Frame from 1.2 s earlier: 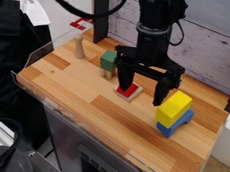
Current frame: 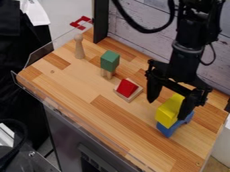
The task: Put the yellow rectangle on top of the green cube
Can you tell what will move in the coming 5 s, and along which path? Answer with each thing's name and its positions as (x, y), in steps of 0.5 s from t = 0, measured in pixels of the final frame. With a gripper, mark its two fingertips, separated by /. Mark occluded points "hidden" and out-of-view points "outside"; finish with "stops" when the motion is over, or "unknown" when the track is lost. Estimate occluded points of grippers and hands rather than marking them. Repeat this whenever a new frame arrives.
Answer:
yellow rectangular block: (174, 109) (173, 109) (163, 98) (139, 67) (112, 45) (112, 43) (111, 48) (108, 51) (107, 49) (105, 47) (108, 48)
black robot gripper: (151, 102)/(181, 120) (155, 107)/(178, 120) (148, 96)/(168, 107) (125, 66)/(145, 75) (101, 47)/(121, 50) (102, 50)/(123, 47) (105, 56)/(123, 49) (108, 59)/(121, 48) (109, 57)/(120, 44) (109, 55)/(120, 43) (111, 57)/(122, 44)

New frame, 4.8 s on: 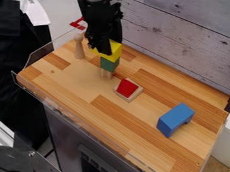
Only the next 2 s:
yellow rectangular block: (105, 48) (112, 49) stops
black robot gripper: (109, 55)/(120, 43) (114, 59)/(126, 46) (113, 62)/(130, 45) (116, 70)/(142, 60) (119, 77)/(153, 76)

